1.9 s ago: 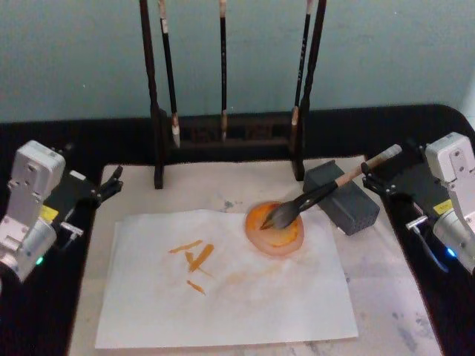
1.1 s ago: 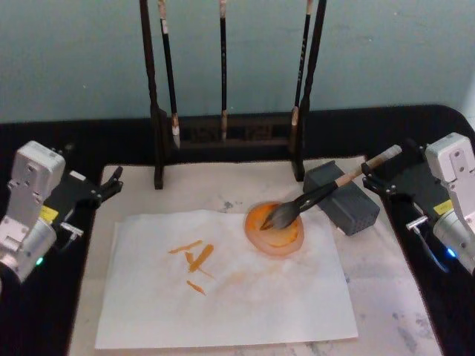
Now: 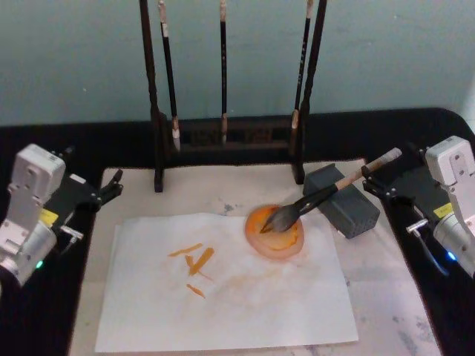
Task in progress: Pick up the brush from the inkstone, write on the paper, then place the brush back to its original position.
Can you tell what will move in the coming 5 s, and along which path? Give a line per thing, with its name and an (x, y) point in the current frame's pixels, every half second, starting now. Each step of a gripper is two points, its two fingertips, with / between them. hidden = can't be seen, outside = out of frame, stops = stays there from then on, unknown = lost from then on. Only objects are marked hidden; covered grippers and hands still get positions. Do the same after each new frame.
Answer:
robot's right gripper: (364, 165)/(407, 141) (365, 164)/(407, 147) (366, 164)/(399, 171) (366, 158)/(392, 176) (359, 149)/(382, 169) (361, 144)/(381, 169) (358, 142)/(377, 167) (355, 143)/(374, 168) (354, 141)/(373, 166) (348, 139)/(367, 163) (346, 142)/(364, 167)

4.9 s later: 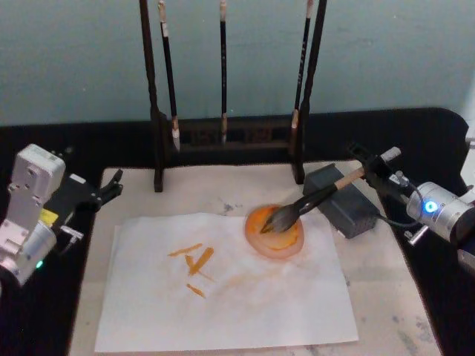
large calligraphy brush: (323, 194) (323, 194) (323, 194) (323, 193) (327, 197) (330, 198) (325, 183) (318, 160) (307, 153) (284, 162) (255, 191)
robot's right gripper: (345, 142)/(363, 167) (346, 142)/(364, 167) (347, 144)/(362, 164) (352, 150)/(358, 159) (356, 156)/(357, 156) (356, 155)/(357, 156) (350, 131)/(351, 132) (337, 100)/(338, 100) (309, 93)/(310, 93) (276, 104)/(277, 103) (239, 134)/(241, 133)

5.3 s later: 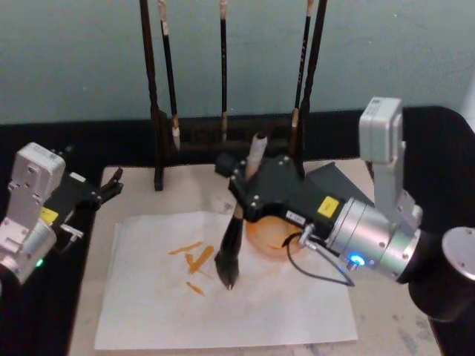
large calligraphy brush: (239, 212) (220, 237) (205, 239) (197, 239) (199, 235) (202, 229) (207, 220) (215, 210) (223, 200) (229, 190) (235, 176)
robot's right gripper: (219, 156)/(220, 155) (194, 185)/(195, 183) (178, 186)/(179, 185) (172, 183)/(173, 182) (174, 182)/(175, 181) (179, 176)/(180, 175) (184, 167)/(185, 166) (194, 157)/(195, 156) (205, 146)/(206, 146) (212, 139)/(214, 138) (219, 123)/(220, 122)

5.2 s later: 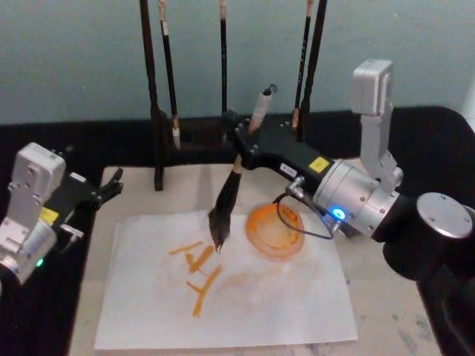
large calligraphy brush: (237, 171) (271, 152) (301, 152) (316, 161) (328, 169) (325, 179) (321, 181) (321, 184) (322, 186) stops
robot's right gripper: (225, 113)/(226, 112) (275, 89)/(276, 89) (321, 93)/(322, 93) (338, 115)/(339, 115) (358, 120)/(358, 121) (357, 130)/(357, 131) (352, 135)/(352, 136) (350, 138)/(351, 139) (353, 142)/(354, 143) (354, 146)/(355, 147) (353, 144)/(356, 147)

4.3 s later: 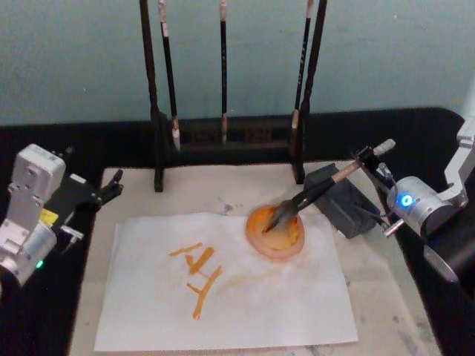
robot's right gripper: (354, 145)/(355, 146) (355, 146)/(355, 147) (349, 139)/(358, 150) (345, 133)/(362, 156) (344, 132)/(364, 159) (358, 141)/(377, 168) (369, 155)/(392, 180) (352, 156)/(390, 162) (329, 173)/(374, 162) stops

